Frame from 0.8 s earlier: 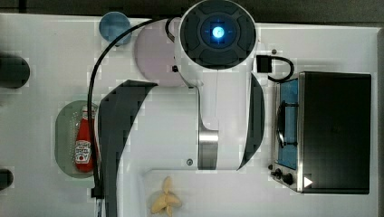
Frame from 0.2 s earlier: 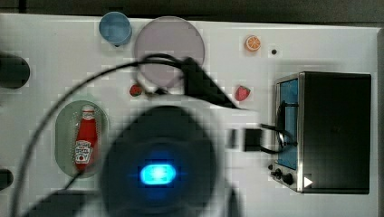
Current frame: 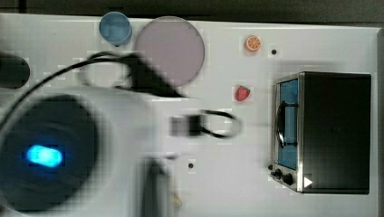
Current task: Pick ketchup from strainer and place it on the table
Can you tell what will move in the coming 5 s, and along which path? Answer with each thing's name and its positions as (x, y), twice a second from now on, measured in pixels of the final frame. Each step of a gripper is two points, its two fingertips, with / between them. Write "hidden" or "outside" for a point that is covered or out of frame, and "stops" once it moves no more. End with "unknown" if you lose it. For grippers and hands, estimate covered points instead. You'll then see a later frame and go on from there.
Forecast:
red ketchup bottle: hidden (86, 140) (86, 140) (86, 140) (86, 140) (86, 140) (86, 137) (84, 136) (69, 129) (77, 109) (143, 85)
gripper: (167, 134)/(132, 104) (86, 154)/(52, 143) (56, 164)/(21, 160) (84, 164)/(55, 163) (92, 157)/(64, 159) (95, 159)/(69, 160) (95, 152)/(75, 151) (92, 151)/(75, 151) (71, 150)/(50, 145) (69, 134)/(47, 126) (142, 99)/(122, 89)

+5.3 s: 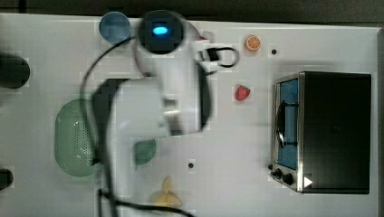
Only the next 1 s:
red ketchup bottle: (193, 71) hidden (214, 99)
gripper: (192, 94)/(172, 83) (233, 102)/(215, 92) (216, 120)/(199, 111)

